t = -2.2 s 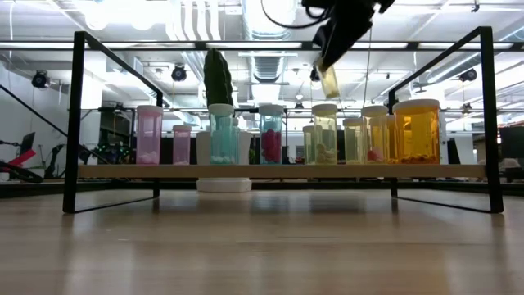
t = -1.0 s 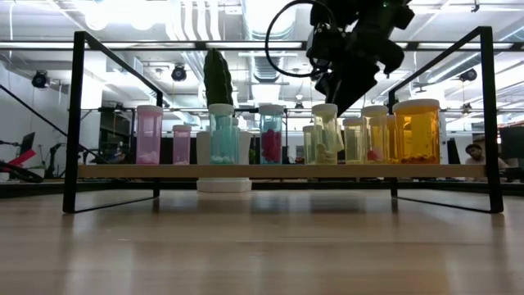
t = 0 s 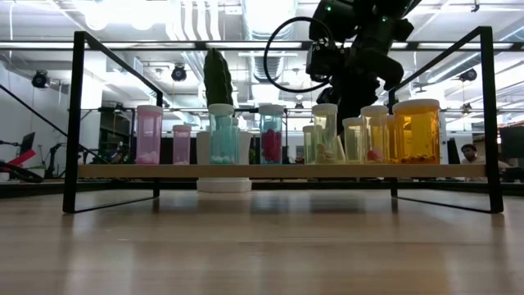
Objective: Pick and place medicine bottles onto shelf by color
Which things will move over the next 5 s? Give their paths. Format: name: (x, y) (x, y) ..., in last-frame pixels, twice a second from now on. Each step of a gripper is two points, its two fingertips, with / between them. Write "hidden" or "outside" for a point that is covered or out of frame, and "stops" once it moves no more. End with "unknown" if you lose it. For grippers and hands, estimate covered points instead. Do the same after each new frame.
robot's left gripper: outside outside outside outside outside outside outside outside (366, 14)/outside (380, 81)/(405, 70) (376, 100)/(400, 93)
robot's right gripper: (332, 133)/(328, 135) (334, 133)/(329, 136) (332, 121)/(327, 126) (332, 72)/(327, 79) (359, 24)/(356, 27) outside outside outside outside stops

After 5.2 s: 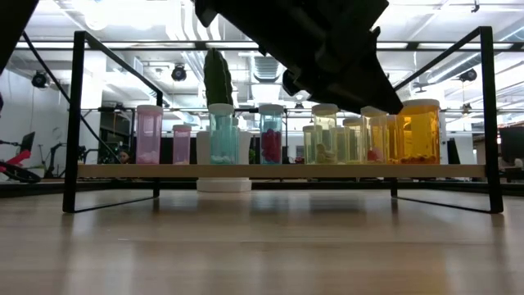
robot's left gripper: (372, 105)/(394, 99) (375, 105)/(389, 101) (375, 105)/(388, 102) (369, 109)/(382, 107) (364, 108)/(376, 105) (353, 74)/(364, 69) outside outside outside outside outside

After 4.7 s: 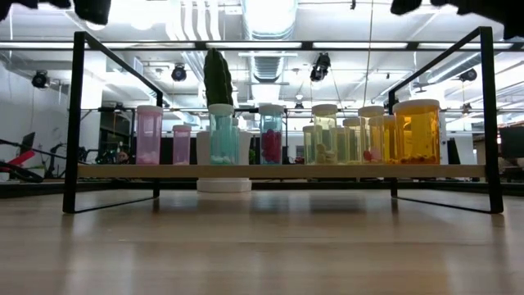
robot's left gripper: outside outside (110, 5)/outside (111, 17)/(99, 7) (111, 22)/(99, 12) (112, 45)/(100, 36) (112, 46)/(100, 37) (115, 43)/(105, 34) (115, 44)/(105, 36) stops
robot's right gripper: outside outside outside outside outside outside (423, 30)/(422, 30) (403, 4)/(402, 5) (401, 3)/(400, 4) (409, 4)/(409, 5) (409, 19)/(408, 20)

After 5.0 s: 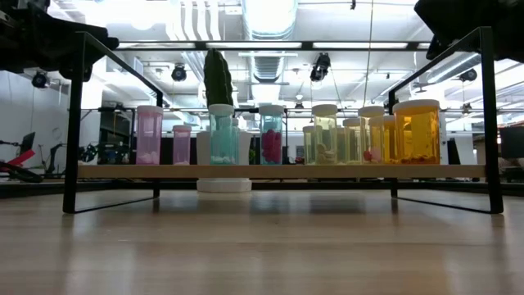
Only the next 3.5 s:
robot's right gripper: (409, 19)/(408, 20) (409, 19)/(408, 20) (409, 22)/(408, 22) (411, 90)/(410, 90) (411, 80)/(410, 80) stops

